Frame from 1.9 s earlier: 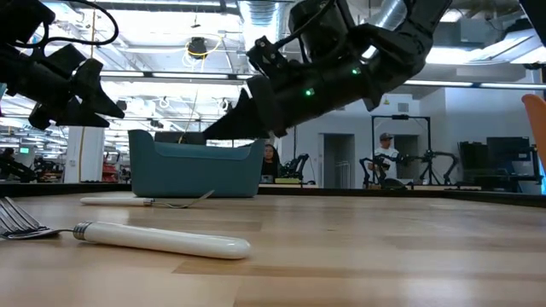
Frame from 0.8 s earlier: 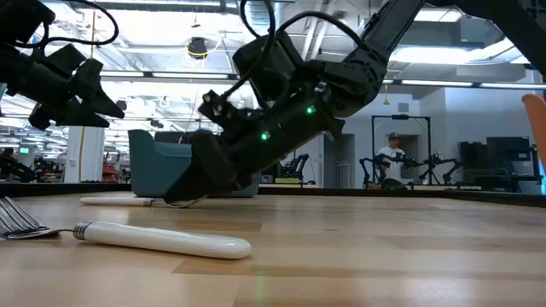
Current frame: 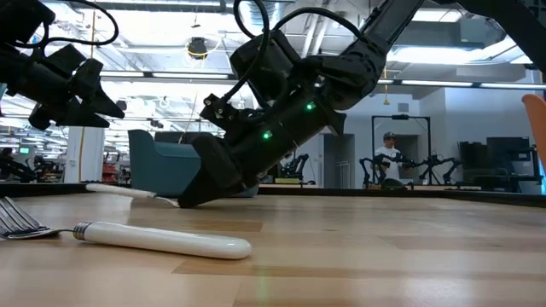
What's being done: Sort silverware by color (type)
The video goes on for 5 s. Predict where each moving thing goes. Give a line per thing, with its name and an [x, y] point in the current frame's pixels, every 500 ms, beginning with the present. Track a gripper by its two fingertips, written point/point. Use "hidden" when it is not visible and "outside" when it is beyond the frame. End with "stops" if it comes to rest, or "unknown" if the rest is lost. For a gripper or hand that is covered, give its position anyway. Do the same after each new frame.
white-handled fork: [146, 194] [152, 192] [171, 198] [181, 202] [181, 202] [181, 202] [181, 202] [181, 202] [181, 202] [179, 201] [179, 198]
right gripper: [178, 206]/[177, 201] [185, 205]/[184, 201] [204, 195]/[202, 191] [244, 170]/[241, 164] [255, 161]/[242, 146] [249, 192]/[231, 167] [249, 208]/[231, 181] [241, 207]/[226, 183] [239, 204]/[228, 186] [237, 200]/[231, 190] [232, 195]/[231, 188]

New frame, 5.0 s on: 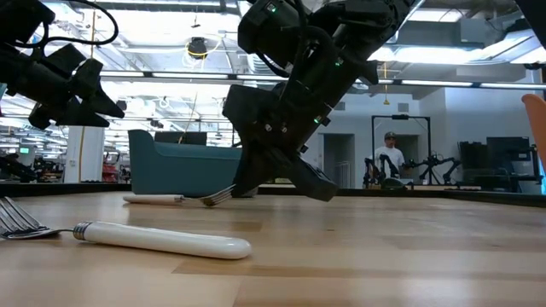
white-handled fork: [179, 199] [177, 182] [149, 129] [126, 89] hidden hidden hidden hidden hidden hidden hidden
right gripper: [233, 196]/[232, 188] [220, 184]/[217, 179] [187, 138]/[187, 134] [163, 102]/[165, 100] outside outside outside outside outside outside outside

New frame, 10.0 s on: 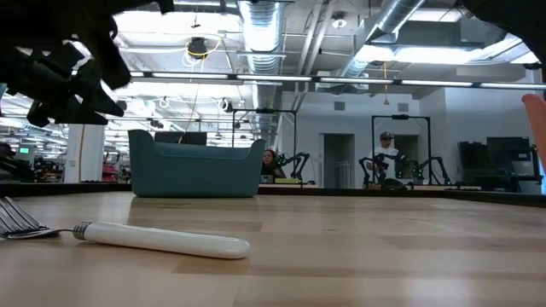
left gripper: [124, 114]/[108, 123] [124, 114]/[108, 123] [124, 114]/[108, 123] [124, 114]/[108, 123] [124, 114]/[108, 123] [124, 114]/[108, 123] [134, 94]/[122, 105] [141, 70]/[135, 85] [143, 40]/[142, 61] stops

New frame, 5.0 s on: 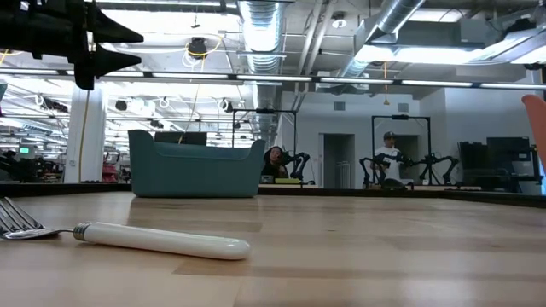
left gripper: [144, 39]/[142, 61] [144, 38]/[142, 59] [143, 37]/[142, 59] [144, 39]/[142, 60] [143, 38]/[142, 59] [143, 39]/[142, 60] [144, 46]/[142, 65] [144, 49]/[142, 67] [144, 50]/[141, 68] [144, 55]/[140, 72] [143, 58]/[139, 75]
right gripper: outside outside [392, 21]/[396, 8] [396, 18]/[401, 5] [400, 29]/[407, 15] [372, 23]/[376, 10] [301, 16]/[314, 8] [228, 83]/[244, 87] [162, 136]/[189, 142] [114, 158]/[155, 162] [114, 181]/[157, 180]

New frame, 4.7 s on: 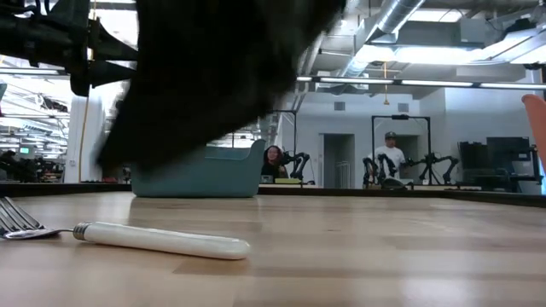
white-handled fork: [122, 235] [122, 231] [122, 226] [133, 218] [151, 209] [159, 205] stops
right gripper: [99, 165]/[145, 168] [125, 193]/[166, 188] [150, 221]/[186, 209] [172, 225]/[197, 213] [187, 214]/[200, 206] [182, 199]/[194, 194] [158, 182]/[175, 178] [113, 185]/[148, 178] [133, 210]/[162, 201] [145, 213]/[163, 204] [134, 198]/[151, 192]

